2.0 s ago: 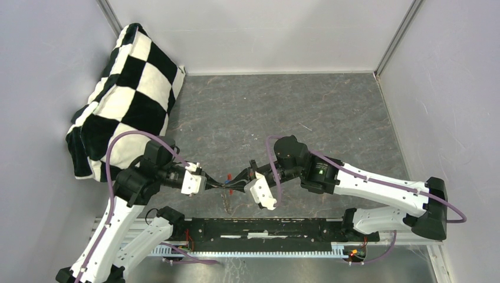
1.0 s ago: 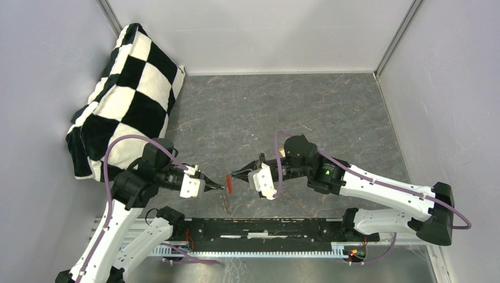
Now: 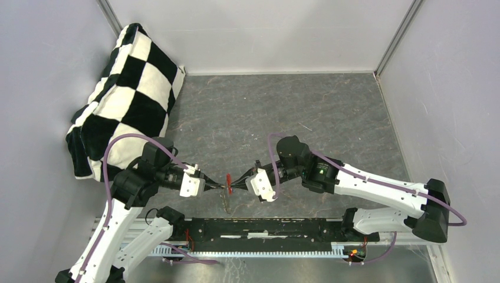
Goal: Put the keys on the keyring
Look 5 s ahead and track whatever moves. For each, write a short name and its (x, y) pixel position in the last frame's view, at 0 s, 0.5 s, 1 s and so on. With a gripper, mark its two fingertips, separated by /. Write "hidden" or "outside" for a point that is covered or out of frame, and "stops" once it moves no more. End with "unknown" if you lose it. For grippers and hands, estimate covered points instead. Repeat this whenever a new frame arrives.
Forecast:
robot's right gripper: (230, 186)/(230, 186) (229, 182)/(229, 182) (228, 184)/(228, 184) (228, 185)/(228, 185) (228, 185)/(228, 185) (227, 185)/(227, 185) (224, 185)/(224, 185) (220, 184)/(220, 184) stops

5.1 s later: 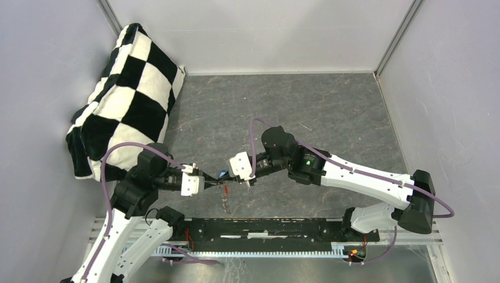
metal keyring with red handle: (225, 195) (224, 180) (228, 184) (227, 192) (199, 197) (192, 199) (199, 195) (217, 184) (230, 178) stops
key with blue tag: (223, 175) (232, 178) (235, 187) (236, 194) (224, 186) hidden hidden hidden hidden hidden (245, 166)
robot's left gripper: (225, 182)/(225, 182) (225, 170)/(226, 175) (225, 168)/(226, 171) (224, 161)/(226, 169) (226, 170)/(227, 172) (210, 166)/(211, 170) (172, 133)/(189, 147) (160, 121)/(183, 133) (167, 121)/(188, 133) (184, 143)/(199, 157) (205, 160)/(210, 170)
robot's right gripper: (218, 181)/(218, 181) (216, 172)/(216, 172) (214, 172)/(214, 172) (213, 171)/(213, 171) (218, 174)/(218, 171) (232, 194)/(230, 178) (195, 200)/(192, 185) (199, 193)/(199, 190) (239, 177)/(241, 171) (221, 170)/(222, 161) (247, 181)/(249, 171)

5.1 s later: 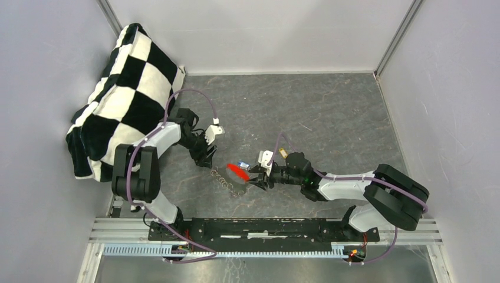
metal keyring with red handle: (232, 178) (233, 178) (234, 178) (234, 175) hidden (230, 162) (227, 161) (232, 162) (226, 165) (229, 165) (231, 166)
robot's left gripper: (208, 157)/(212, 167) (214, 161)/(216, 169) (217, 169)/(217, 171) (217, 161)/(217, 161) (219, 155)/(219, 155) (225, 158)/(225, 158) (227, 158)/(227, 158) (226, 159)/(226, 159) (227, 160)/(227, 160) (226, 160)/(226, 160) (227, 154)/(226, 166)
robot's right gripper: (247, 181)/(248, 171) (246, 180)/(247, 173) (245, 176)/(247, 171) (245, 173)/(246, 168) (241, 161)/(244, 148) (233, 167)/(233, 156) (227, 166)/(228, 158) (229, 161)/(231, 152) (227, 161)/(228, 154) (226, 159)/(226, 159) (231, 157)/(231, 157)

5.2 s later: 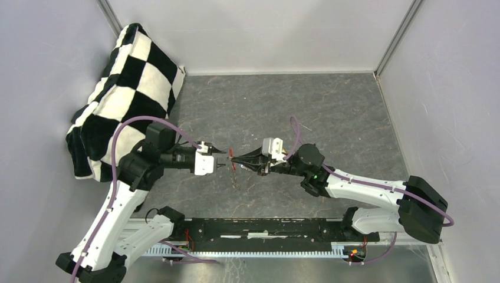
metal keyring with red handle: (233, 166) (233, 165) (233, 166) (232, 167) (231, 167) (231, 167) (233, 167) (231, 176) (230, 182) (229, 184) (228, 186)
robot's left gripper: (226, 154)/(226, 164) (228, 157)/(228, 162) (228, 159)/(228, 163) (228, 159)/(228, 164) (229, 159)/(229, 161) (230, 160)/(230, 162) (230, 165)/(230, 165) (226, 177)/(226, 177) (225, 178)/(225, 178) stops
robot's right gripper: (232, 158)/(232, 158) (231, 162)/(231, 162) (231, 160)/(231, 160) (231, 161)/(231, 161) (231, 161)/(231, 161) (231, 161)/(231, 161) (236, 164)/(237, 154) (255, 162)/(261, 143) (256, 157)/(269, 138) (250, 169)/(257, 159) (247, 171)/(253, 163)

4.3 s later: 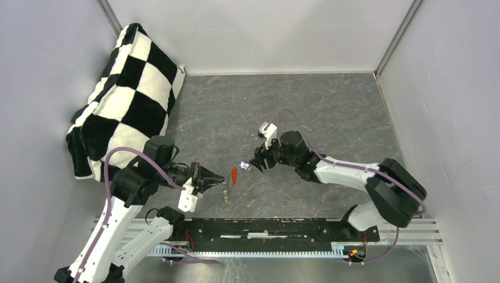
key with blue tag: (245, 166) (245, 166) (244, 165) (246, 168) (251, 180) (255, 184) stops
robot's right gripper: (250, 162)/(258, 151) (248, 170)/(254, 163) (246, 171)/(250, 165) (248, 164)/(248, 164) (254, 174)/(255, 172) (261, 181)/(265, 171) (260, 185)/(264, 177) (259, 183)/(261, 178) (257, 183)/(261, 175) (257, 185)/(261, 176) (258, 186)/(261, 179)

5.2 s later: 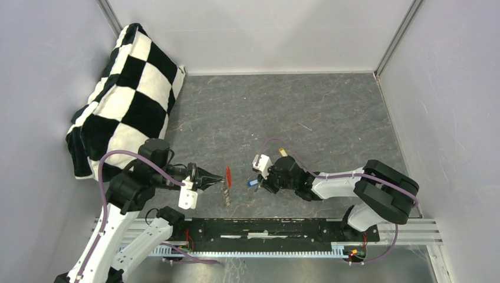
robot's right gripper: (259, 184)/(260, 180) (259, 182)/(259, 182) (256, 173)/(256, 173) (262, 169)/(275, 150) (266, 181)/(274, 166) (256, 183)/(261, 169) (255, 187)/(257, 176) (255, 185)/(257, 177) (253, 185)/(255, 177) (255, 183)/(256, 179) (255, 180)/(255, 180)

